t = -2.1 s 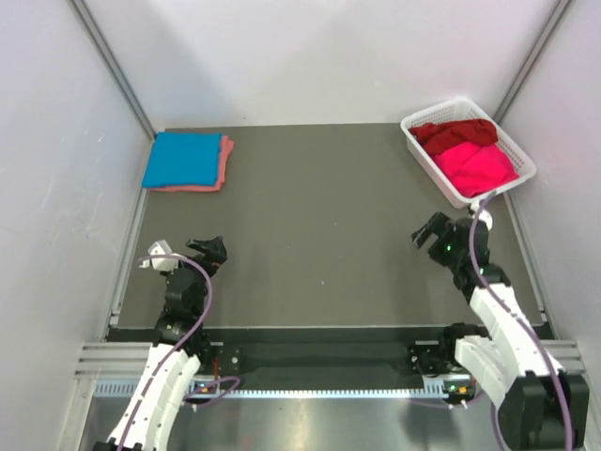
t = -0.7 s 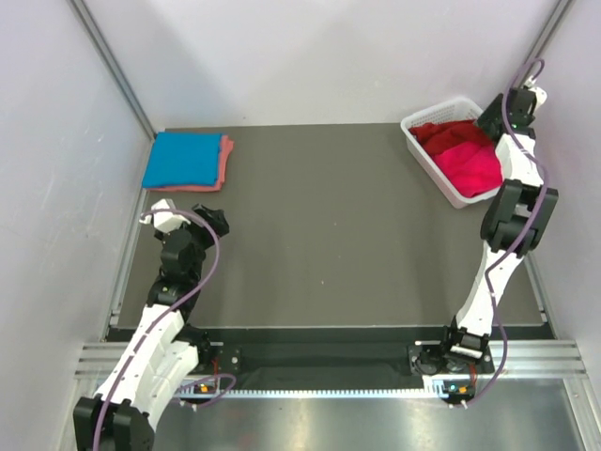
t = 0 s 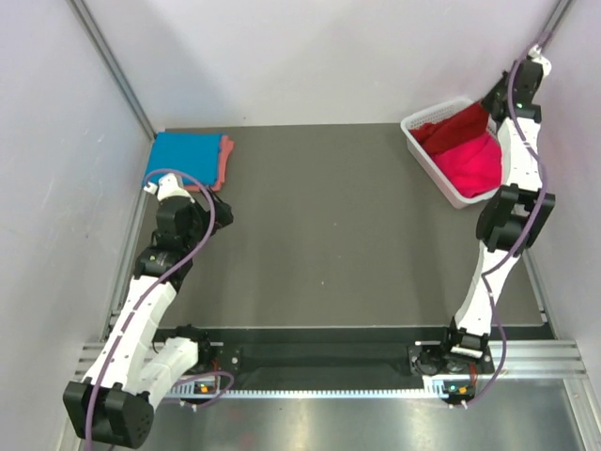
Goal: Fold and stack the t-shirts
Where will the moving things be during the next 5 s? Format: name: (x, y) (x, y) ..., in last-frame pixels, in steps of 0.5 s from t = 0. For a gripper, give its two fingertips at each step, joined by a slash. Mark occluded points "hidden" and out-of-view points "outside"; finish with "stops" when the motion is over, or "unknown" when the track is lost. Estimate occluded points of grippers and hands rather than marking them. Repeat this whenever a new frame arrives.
dark red t-shirt: (455, 128) (367, 132) (286, 225) (286, 225) (286, 225) (286, 225) (308, 185) (336, 131) (364, 77) (356, 162) (338, 184)
robot's left gripper: (200, 221)/(228, 207) (217, 222)/(240, 212) (218, 228)/(239, 219) (232, 239)/(253, 227) (220, 219)/(237, 206) (228, 215)/(241, 205) (236, 207)/(236, 207) (241, 172)/(241, 172) (282, 55)/(282, 55) (202, 166)/(219, 148) (232, 226)/(253, 212)
robot's right gripper: (485, 100)/(485, 100) (348, 94)/(352, 94) (333, 211)/(363, 205) (320, 226)/(345, 222) (337, 174)/(361, 178) (351, 167)/(372, 170) (348, 168)/(358, 169) (350, 150)/(350, 150) (441, 5)/(442, 5) (266, 203)/(272, 200) (354, 187)/(373, 189)

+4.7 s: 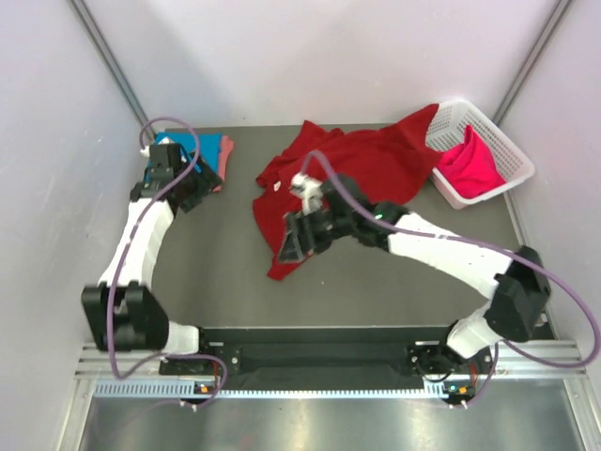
dark red t-shirt: (338, 184) (338, 184) (338, 184) (338, 184) (338, 184) (338, 184) (336, 179) (330, 179) (327, 183) stops
robot's left gripper: (201, 198)/(221, 181) (265, 252)/(285, 243) (268, 269)/(280, 263) (268, 271)/(276, 267) (263, 274)/(271, 269) (271, 272)/(272, 272) (240, 244)/(240, 244) (229, 261)/(229, 261) (260, 261)/(260, 261) (262, 251)/(262, 251) (262, 248)/(262, 248)
robot's right gripper: (280, 256)/(296, 248) (376, 189)/(396, 194) (385, 182)/(404, 190) (385, 185)/(404, 192) (384, 192)/(403, 199) (386, 189)/(405, 196) (397, 182)/(414, 190) (381, 179)/(398, 185) (361, 158)/(371, 160) (359, 160)/(368, 162) (359, 165)/(365, 167)

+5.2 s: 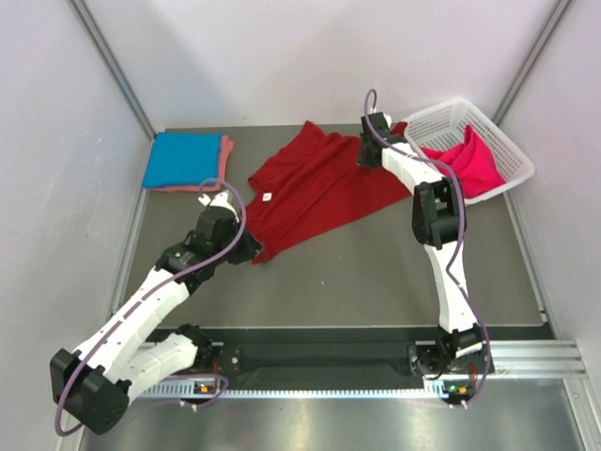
dark red t-shirt: (324, 186) (319, 191) (317, 193) (317, 193) (317, 193) (321, 190) (322, 190) (297, 204) (297, 227) (299, 234) (299, 234)
robot's left gripper: (261, 246)/(261, 246) (261, 244)/(261, 244) (262, 248)/(262, 248) (263, 249)/(263, 249) (261, 251)/(261, 251) (234, 212)/(234, 212) (178, 168)/(178, 168) (141, 157)/(141, 157) (219, 234)/(219, 234) (236, 239)/(236, 239) (245, 241)/(245, 241)
robot's right gripper: (362, 165)/(362, 165) (382, 216)/(393, 219) (380, 234)/(391, 237) (371, 243)/(382, 249) (375, 240)/(376, 241) (397, 201)/(397, 201) (449, 136)/(450, 137) (426, 155)/(426, 155) (394, 253)/(394, 253) (370, 239)/(382, 241) (368, 250)/(382, 260)

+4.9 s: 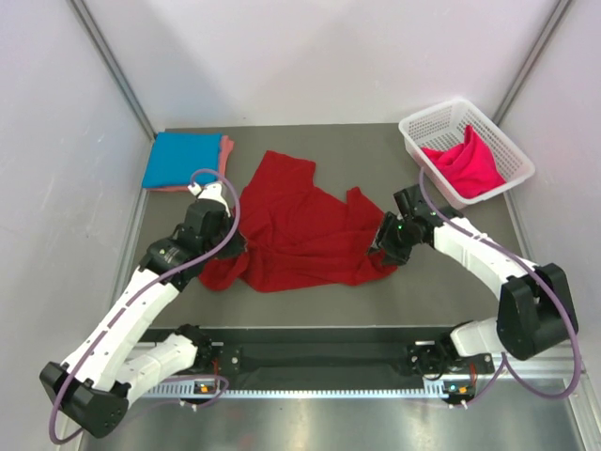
dark red t-shirt: (299, 234) (299, 234) (299, 234) (299, 234) (299, 234) (297, 230) (294, 219) (298, 192) (291, 153) (265, 127) (280, 221)
robot's left gripper: (244, 241)/(244, 241) (244, 240)/(244, 240) (244, 241)/(244, 241) (245, 242)/(245, 242) (246, 240)/(246, 240) (240, 236)/(240, 236) (214, 211)/(214, 211) (162, 136)/(162, 136) (163, 45)/(163, 45) (18, 9)/(18, 9) outside
robot's right gripper: (367, 253)/(380, 261) (370, 244)/(380, 254) (375, 253)/(381, 260) (374, 252)/(381, 260) (380, 259)/(381, 259) (398, 237)/(399, 237) (438, 203)/(438, 203) (432, 145)/(432, 145) (456, 48)/(456, 49) (522, 29)/(522, 29) (564, 81)/(564, 81)

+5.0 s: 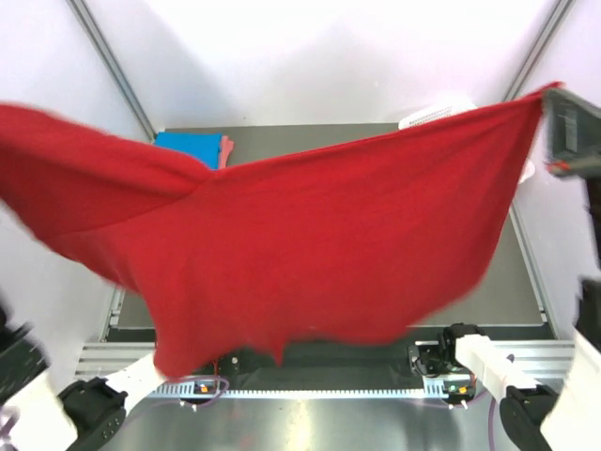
dark red t-shirt: (282, 228) (342, 270) (329, 238) (313, 198) (265, 145) (278, 200) (287, 206) (286, 145) (261, 168) (282, 219) (309, 240)
robot's left gripper: outside (232, 129)/(232, 129) (212, 147)/(212, 147) (194, 92)/(194, 92) (74, 80)/(74, 80) outside (43, 28)/(43, 28) (76, 26)/(76, 26) outside outside (207, 150)/(207, 150)
robot's right gripper: (552, 81)/(552, 81) (418, 138)/(418, 138) (391, 130)/(391, 130) (408, 86)/(409, 86) (492, 61)/(492, 61) (557, 77)/(558, 77) (510, 27)/(510, 27) (494, 28)/(494, 28) (592, 74)/(593, 74) (548, 70)/(548, 70) (414, 134)/(414, 134)

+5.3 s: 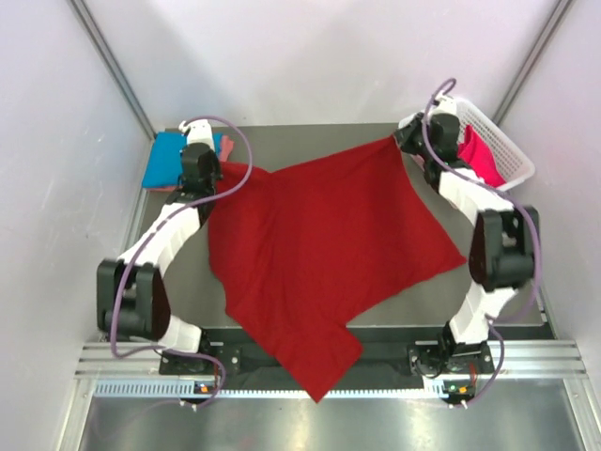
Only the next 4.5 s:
dark red t-shirt: (324, 251) (322, 248) (322, 249) (324, 254) (326, 259) (327, 262) (329, 264) stops
robot's left gripper: (204, 163)/(204, 163) (209, 150)/(209, 150) (217, 167)/(217, 167) (231, 190)/(231, 190) (230, 210)/(230, 210) (229, 222)/(229, 222) (239, 239)/(239, 239) (233, 246)/(233, 246) (227, 245)/(227, 245) (228, 250)/(228, 250)
robot's right gripper: (395, 133)/(396, 133) (377, 118)/(377, 118) (376, 131)/(376, 131) (388, 147)/(388, 147) (392, 157)/(392, 157) (403, 162)/(403, 162) (403, 166)/(404, 167) (405, 180)/(406, 180) (409, 174)/(409, 174) (409, 175)/(410, 175)

